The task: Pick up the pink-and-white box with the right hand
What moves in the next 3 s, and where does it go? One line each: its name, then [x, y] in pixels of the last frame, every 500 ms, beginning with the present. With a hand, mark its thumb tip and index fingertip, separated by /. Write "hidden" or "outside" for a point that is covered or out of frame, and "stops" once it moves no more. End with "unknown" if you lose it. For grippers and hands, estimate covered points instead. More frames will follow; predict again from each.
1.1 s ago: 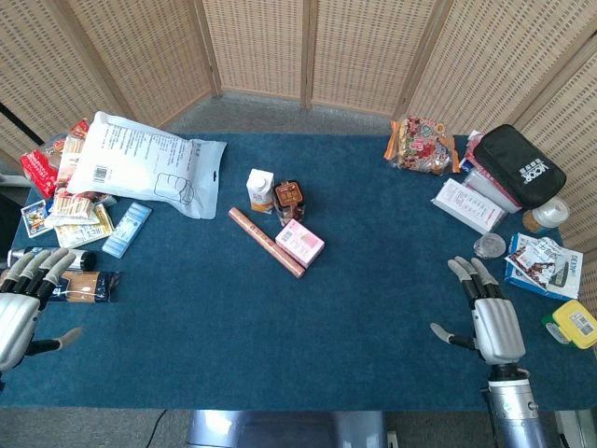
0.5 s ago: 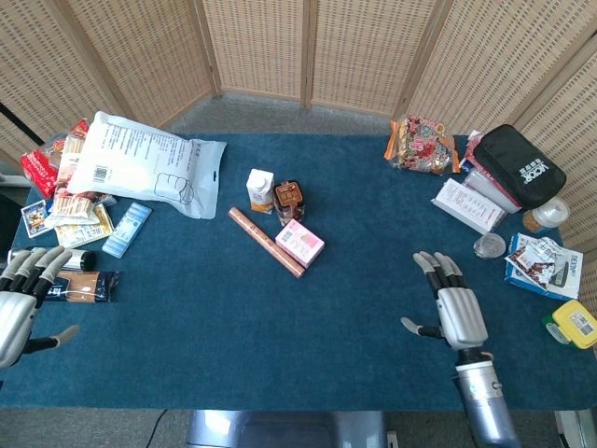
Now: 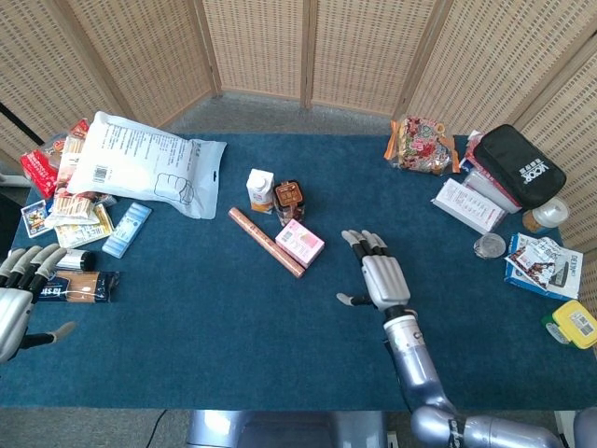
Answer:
pink-and-white box: [299, 244] [299, 244] [299, 243] [299, 241] [305, 236] [322, 220] [330, 202]
left robot hand: [75, 324]/[65, 250] [72, 321]/[62, 248] [72, 320]/[62, 246] [71, 318]/[60, 245] [72, 317]/[62, 245] [77, 320]/[70, 247] [82, 322]/[78, 250]
right robot hand: [338, 295]/[343, 232] [310, 279]/[316, 220] [302, 268]/[310, 212] [301, 262]/[312, 208] [305, 255]/[317, 214] [320, 241]/[333, 205] [328, 226]/[341, 186]

